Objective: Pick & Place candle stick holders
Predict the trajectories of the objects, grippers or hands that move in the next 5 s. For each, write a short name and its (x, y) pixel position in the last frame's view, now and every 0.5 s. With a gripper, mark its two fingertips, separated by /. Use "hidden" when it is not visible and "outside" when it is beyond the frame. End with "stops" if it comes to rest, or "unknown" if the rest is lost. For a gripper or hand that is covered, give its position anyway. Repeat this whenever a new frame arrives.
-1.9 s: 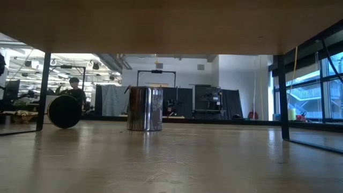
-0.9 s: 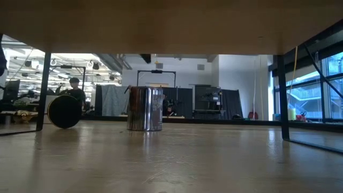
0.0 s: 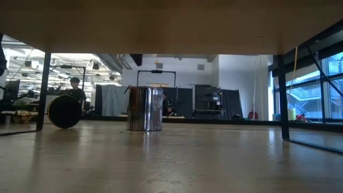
black robot gripper: (138, 66)/(141, 65) (146, 69)/(148, 68) (143, 69)/(155, 61) (142, 81)/(162, 72) (139, 90)/(162, 83) (136, 91)/(156, 85) (136, 91)/(156, 87) (139, 90)/(158, 86) (151, 81)/(168, 75) (150, 78)/(157, 77) (162, 78)/(181, 70)

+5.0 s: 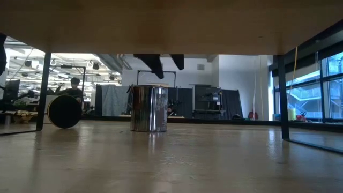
black robot gripper: (162, 78)/(181, 70) (149, 82)/(180, 72) (167, 78)/(197, 64) (167, 78)/(196, 64) (168, 78)/(198, 63) (169, 78)/(199, 64) (168, 81)/(198, 67) (160, 83)/(192, 70) (147, 84)/(178, 75) (140, 84)/(171, 78) (136, 88)/(168, 84)

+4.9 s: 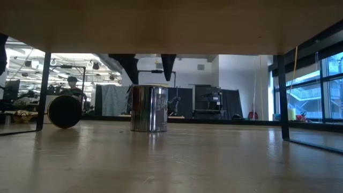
black robot gripper: (137, 85)/(168, 81) (137, 92)/(171, 88) (140, 90)/(174, 86) (143, 87)/(175, 81) (143, 92)/(175, 89) (142, 95)/(174, 94) (138, 97)/(168, 97) (136, 102)/(165, 103) (135, 107)/(163, 110) (133, 112)/(162, 117) (134, 116)/(162, 122)

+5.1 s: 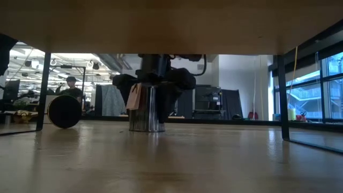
shiny metallic candle holder with tag: (147, 108) (145, 108) (137, 86) (129, 66) hidden hidden hidden hidden hidden hidden hidden
black robot gripper: (134, 116)/(162, 123) (133, 117)/(160, 124) (126, 98)/(150, 101) (119, 78)/(140, 80) outside outside outside outside outside outside outside

